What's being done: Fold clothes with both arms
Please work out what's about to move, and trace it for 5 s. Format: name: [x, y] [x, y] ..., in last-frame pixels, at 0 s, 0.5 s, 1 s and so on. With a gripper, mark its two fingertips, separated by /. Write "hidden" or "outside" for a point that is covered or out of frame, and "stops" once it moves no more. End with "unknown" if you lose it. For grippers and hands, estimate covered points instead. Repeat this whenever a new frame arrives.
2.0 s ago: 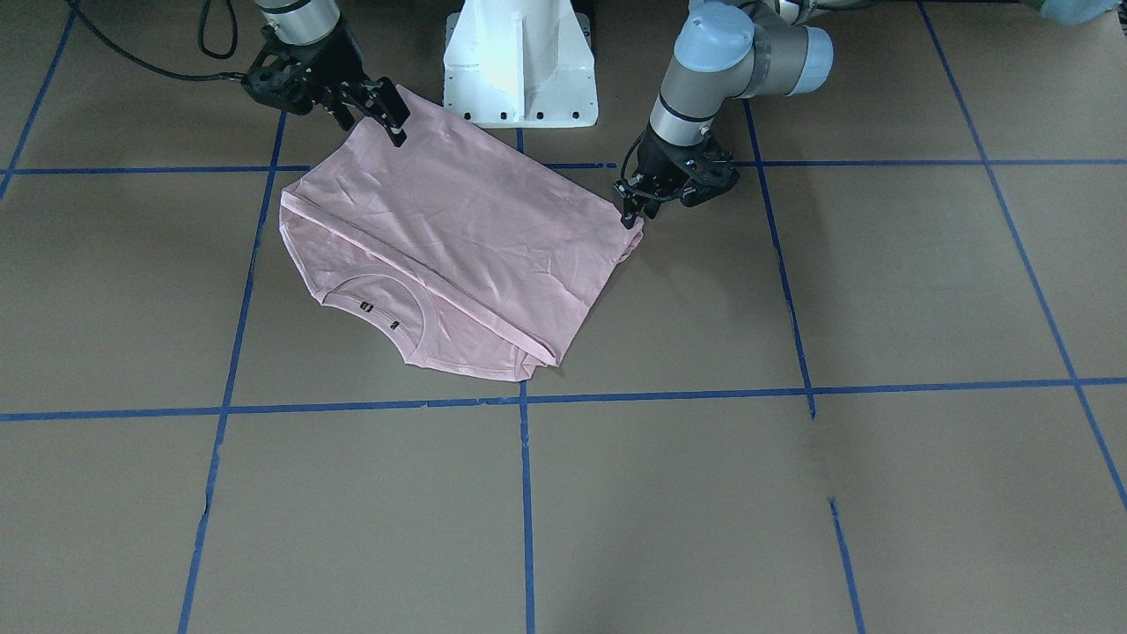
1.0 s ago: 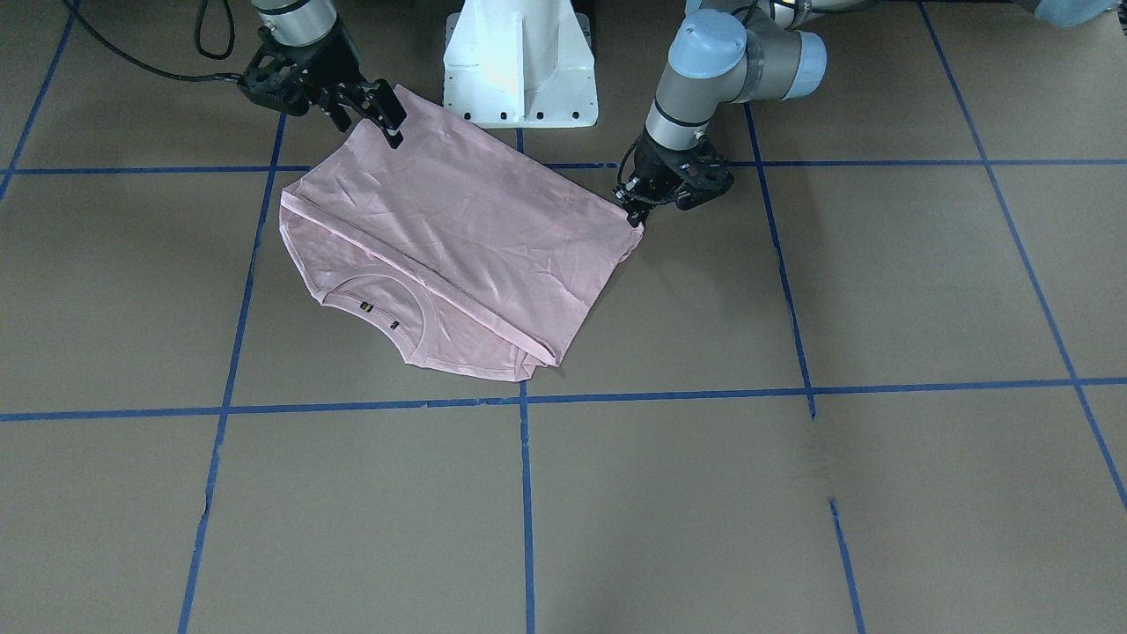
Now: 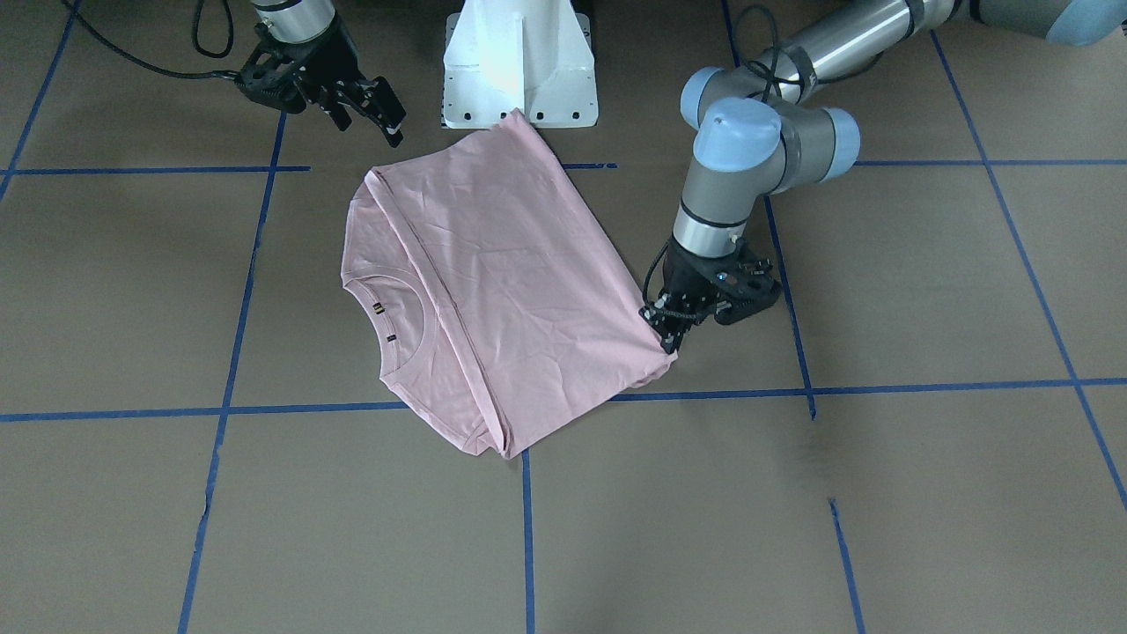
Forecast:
pink t-shirt: [495, 289] [537, 344] [541, 350] stops
robot's left gripper: [668, 349]/[667, 349] [678, 477]/[676, 478] [677, 465]/[654, 476] [678, 425]/[655, 433] stops
robot's right gripper: [397, 144]/[349, 129] [397, 143]/[349, 129] [425, 160]/[377, 146] [483, 186]/[440, 169] [485, 199]/[450, 183] [481, 207]/[449, 193] [478, 209]/[450, 196] [477, 210]/[450, 197] [474, 210]/[453, 200] [471, 209]/[456, 202] [466, 204]/[464, 204]

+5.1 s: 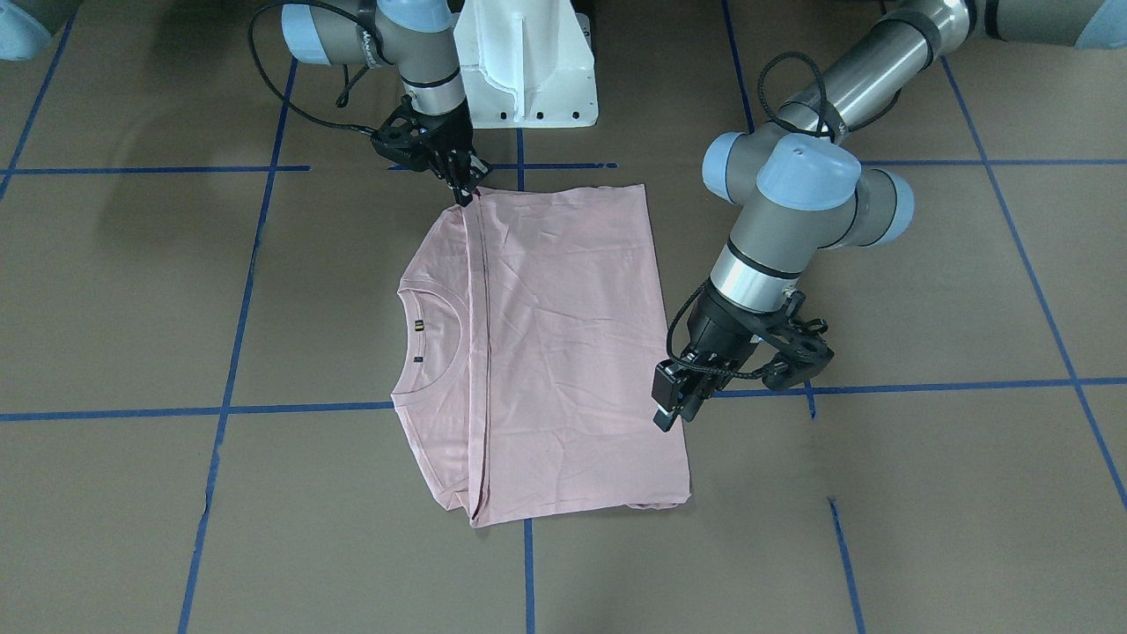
pink t-shirt: [542, 352] [542, 350] [541, 348] [541, 347] [541, 347] [541, 347] [538, 337] [532, 317] [528, 314] [524, 321] [520, 329]
robot's left gripper: [682, 420]/[660, 429] [675, 362]/[655, 369] [646, 239]/[627, 245] [647, 202]/[623, 212] [651, 192]/[626, 204] [651, 189]/[627, 201] [641, 194]/[636, 197] [634, 168]/[634, 168] [627, 104]/[626, 104] [623, 162]/[622, 163] [626, 255]/[625, 256]
robot's right gripper: [466, 204]/[464, 204] [466, 197]/[465, 196] [469, 188]/[467, 188] [467, 187]/[466, 186] [467, 187]/[466, 186] [467, 187]/[466, 186] [467, 187]/[466, 186] [461, 168]/[460, 167] [442, 102]/[440, 102] [438, 171]/[437, 171] [434, 274]/[432, 273]

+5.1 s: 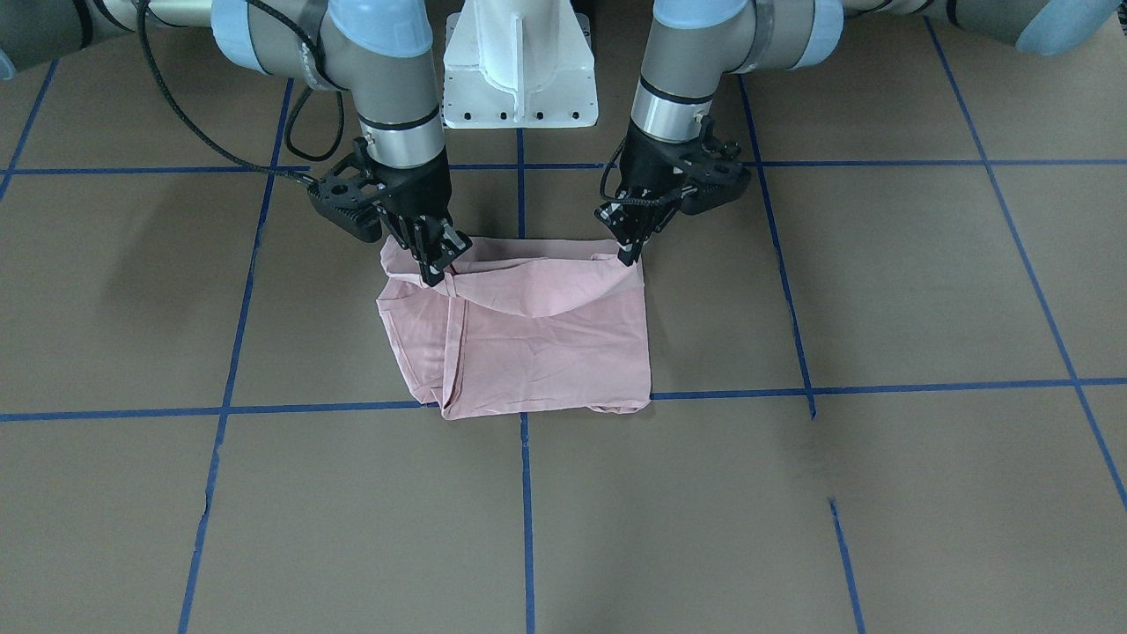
robot's left gripper: [627, 263]/[626, 264] [629, 302]/[628, 302] [679, 413]/[670, 416] [725, 412]/[673, 427] [836, 386]/[776, 385] [1068, 303]/[999, 287] outside outside outside outside outside
robot's right gripper: [435, 281]/[433, 280] [447, 331]/[446, 331] [430, 419]/[422, 414] [415, 452]/[371, 426] [209, 447]/[145, 431] outside outside outside outside outside outside

